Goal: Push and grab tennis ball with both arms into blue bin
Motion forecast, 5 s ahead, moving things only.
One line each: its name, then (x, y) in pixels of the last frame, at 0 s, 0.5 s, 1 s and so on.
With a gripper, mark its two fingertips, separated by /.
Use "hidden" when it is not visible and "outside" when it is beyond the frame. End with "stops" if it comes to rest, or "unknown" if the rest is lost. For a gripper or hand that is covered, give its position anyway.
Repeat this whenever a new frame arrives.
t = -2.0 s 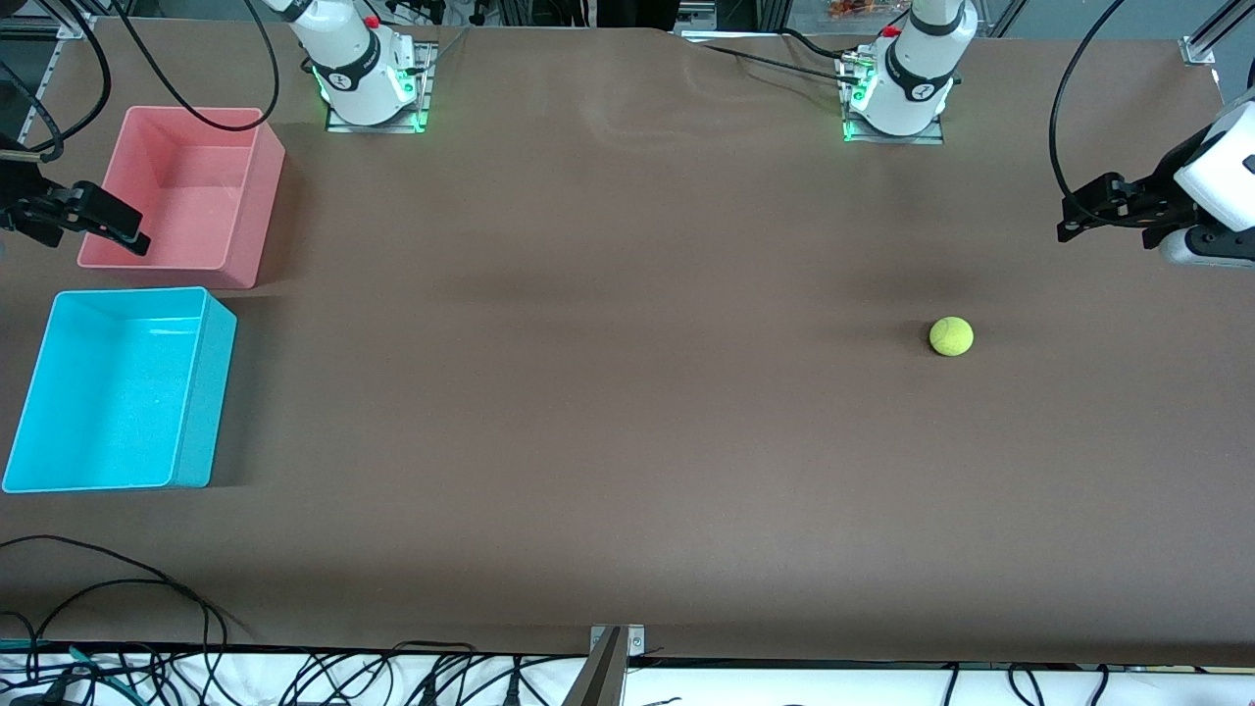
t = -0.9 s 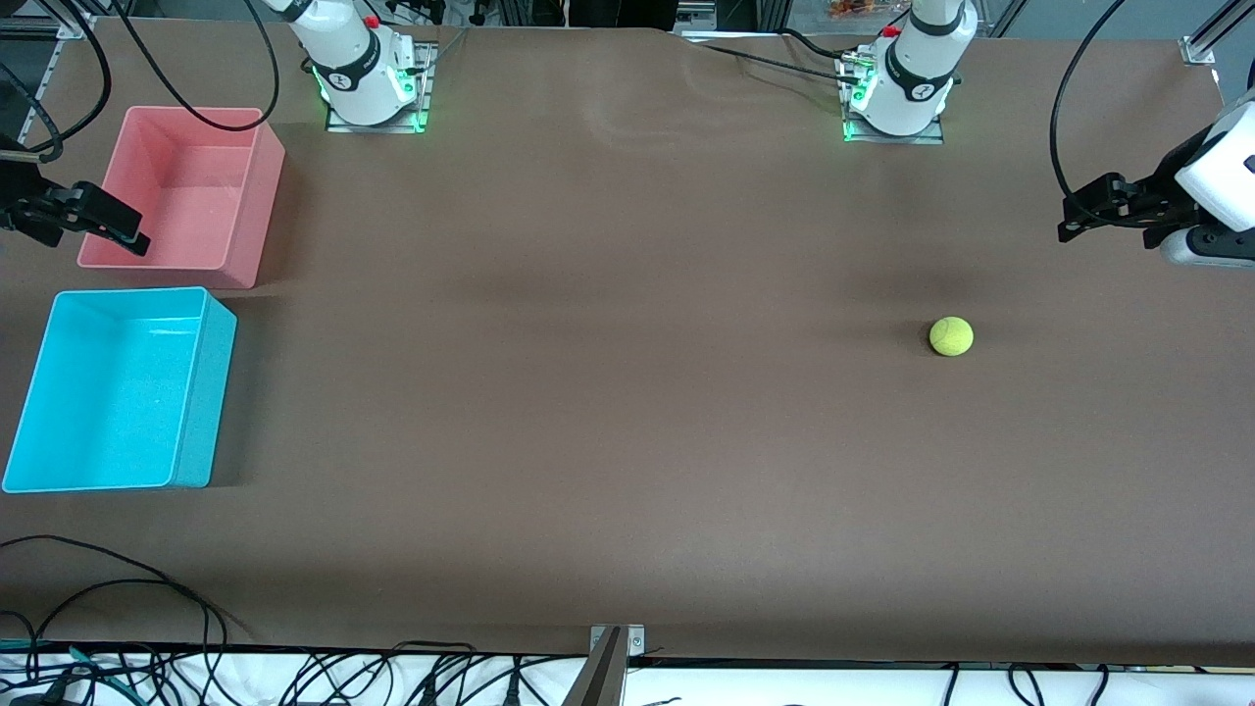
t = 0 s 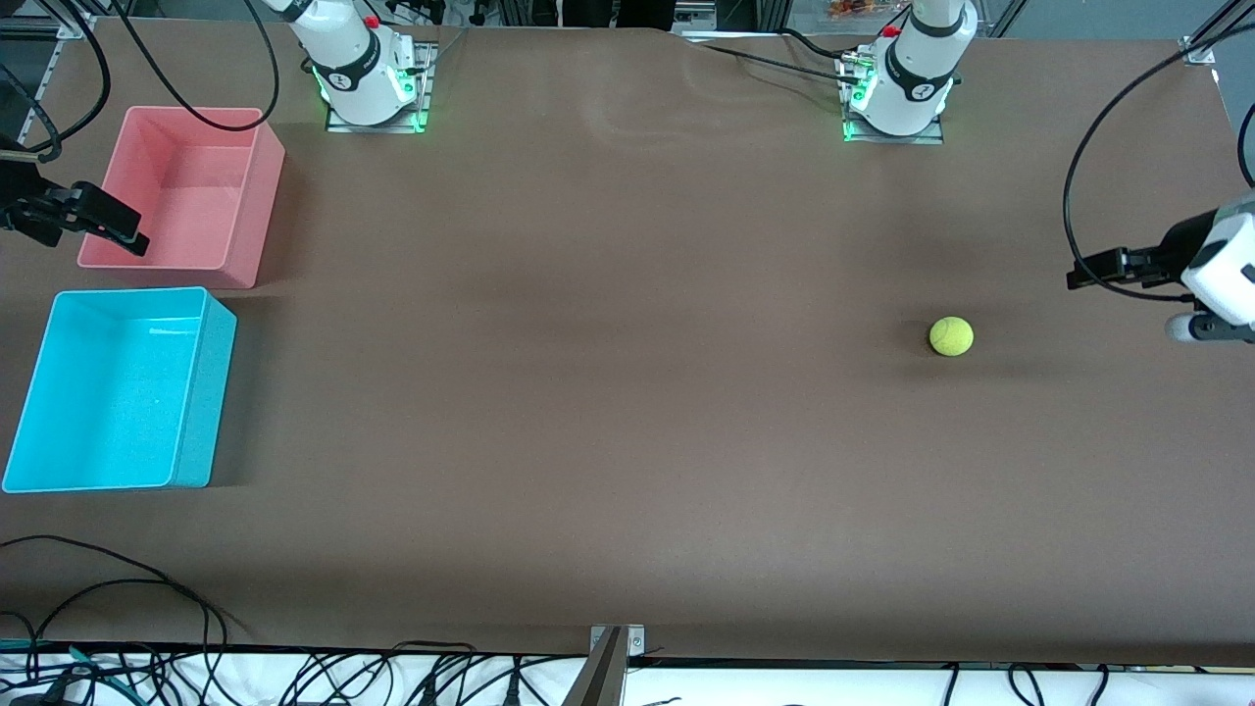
robot's left gripper: (1072, 281)/(1139, 280) (1058, 306)/(1121, 304) (1030, 326)/(1088, 322) (999, 335)/(1052, 332) (988, 335)/(1018, 335) (989, 332)/(1013, 334) (995, 328)/(1007, 331) (1009, 328)/(1009, 329) (1012, 334)/(1012, 334) (997, 343)/(997, 343) (990, 345)/(990, 345)

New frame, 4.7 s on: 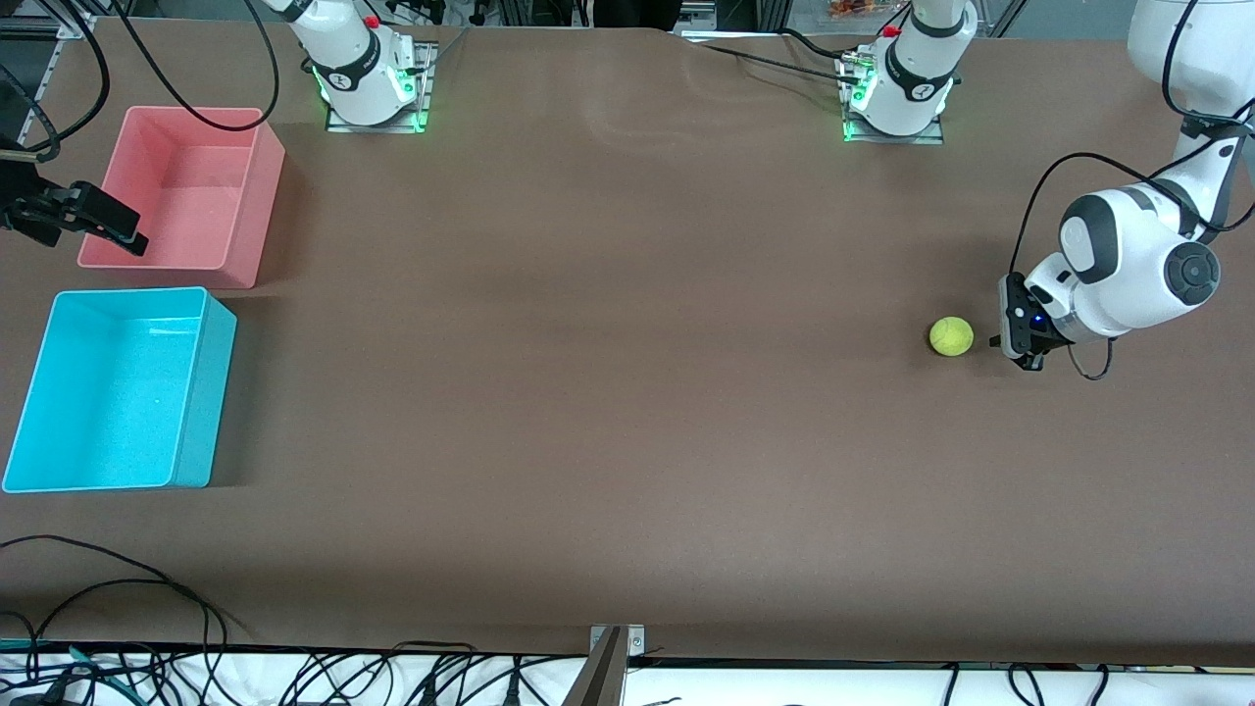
yellow tennis ball: (951, 335) (951, 335) (936, 335) (868, 335) (799, 335) (724, 334) (646, 335) (577, 338) (526, 341) (499, 353) (493, 367)
robot's left gripper: (995, 344)/(995, 345) (987, 342)/(987, 342) (980, 339)/(980, 339) (949, 343)/(949, 343) (888, 342)/(888, 342) (893, 343)/(893, 343) (893, 343)/(893, 343) (898, 347)/(898, 347) (931, 336)/(939, 356) (951, 322)/(974, 370) (992, 313)/(1022, 364)
robot's right gripper: (59, 240)/(140, 248) (60, 240)/(140, 248) (59, 240)/(140, 248) (59, 240)/(139, 248) (58, 240)/(139, 248) (58, 240)/(139, 248) (63, 252)/(141, 262) (66, 258)/(142, 268) (118, 285)/(188, 293) (227, 303)/(293, 304) (350, 343)/(410, 340)

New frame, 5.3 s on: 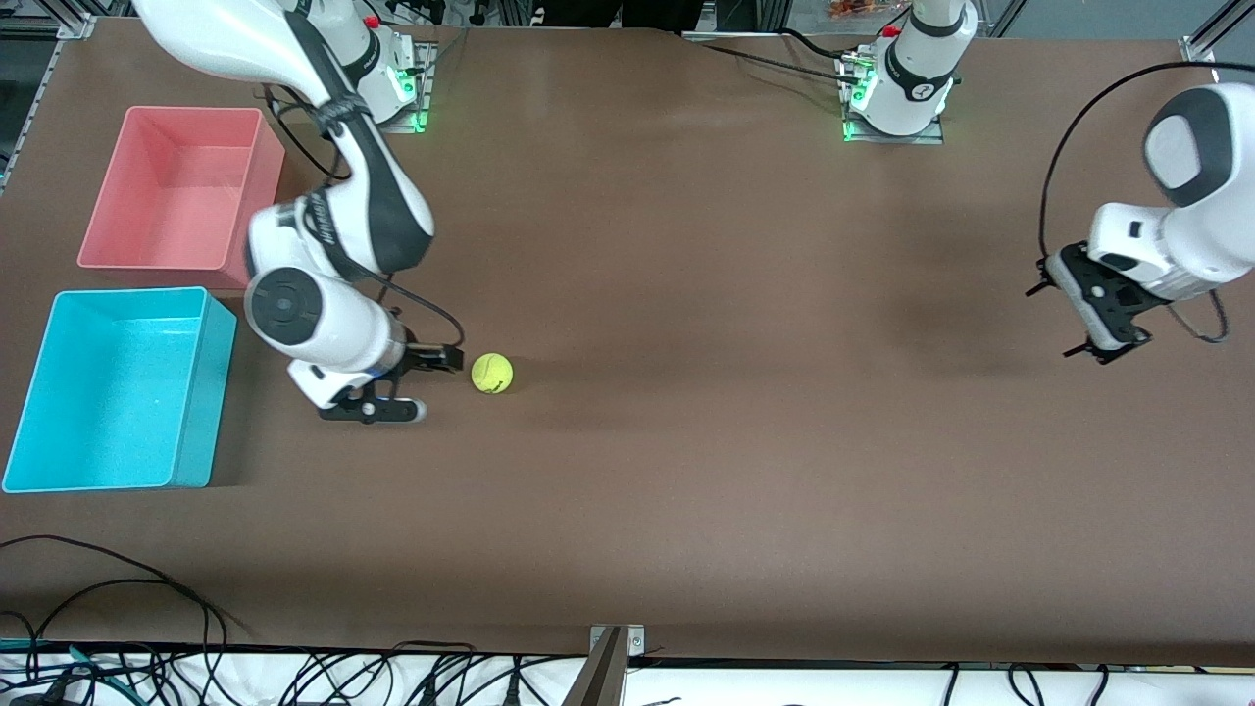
yellow tennis ball: (492, 373) (494, 375) (494, 375) (494, 376) (482, 376) (428, 373) (327, 356) (189, 331) (131, 309) (148, 310) (177, 326)
robot's left gripper: (1031, 297)/(1066, 351) (1076, 288)/(1130, 338) (1092, 271)/(1155, 315) (1083, 268)/(1155, 297) (1088, 254)/(1163, 263) (1107, 215)/(1186, 214) (1052, 220)/(1124, 203) (1029, 236)/(1099, 218) stops
robot's right gripper: (389, 365)/(447, 365) (435, 371)/(490, 374) (459, 372)/(511, 376) (469, 370)/(518, 374) (472, 378)/(509, 380) (422, 374)/(462, 375) (301, 353)/(348, 355) (167, 326)/(216, 329) (82, 301)/(127, 300) (138, 315)/(176, 313) (152, 323)/(198, 320)

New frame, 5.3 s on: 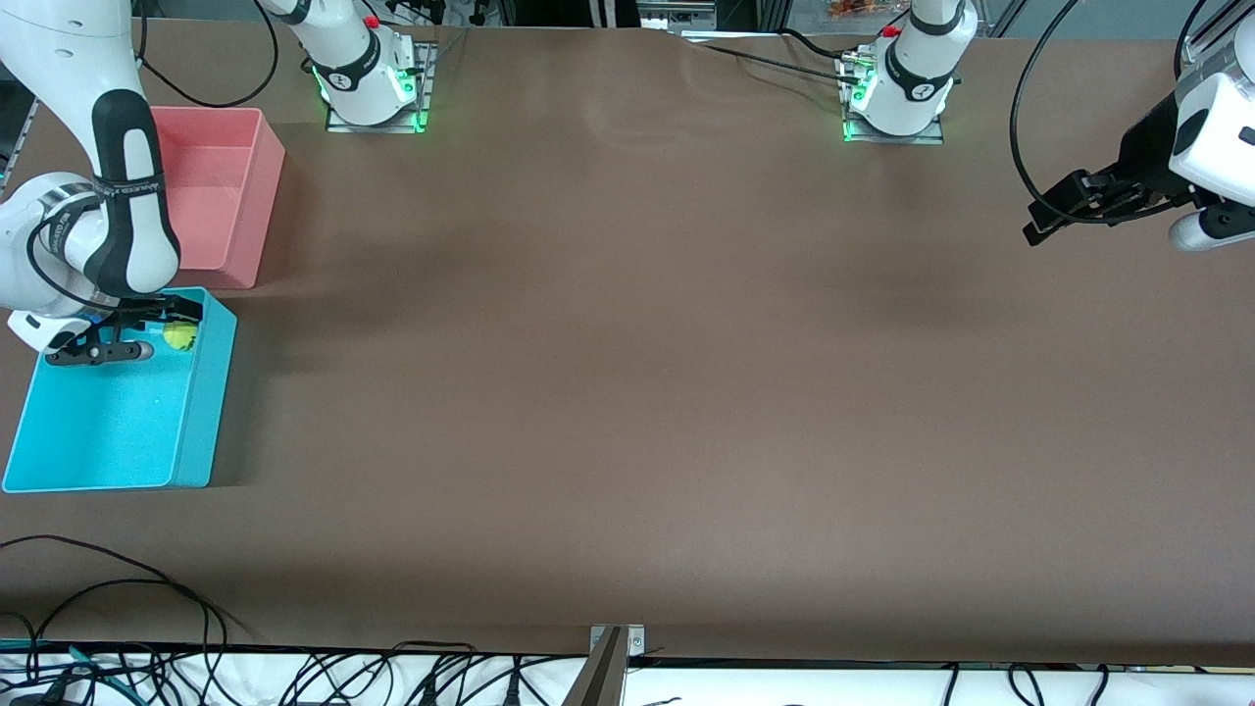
robot's left gripper: (1031, 235)/(1103, 218) (1029, 235)/(1100, 218) (1028, 234)/(1099, 218) (1028, 232)/(1099, 217) (1027, 232)/(1099, 217) (1027, 232)/(1099, 216) (1025, 230)/(1098, 214) (1010, 222)/(1083, 208) (1006, 220)/(1080, 207) (995, 217)/(1069, 205) (994, 217)/(1069, 205)
robot's right gripper: (144, 325)/(198, 320) (107, 324)/(163, 320) (15, 298)/(81, 294) (24, 289)/(97, 290) (59, 281)/(134, 287) (70, 264)/(140, 273) (70, 233)/(142, 242) (68, 229)/(147, 237) (50, 244)/(129, 253) (26, 230)/(107, 239) (32, 216)/(113, 225)

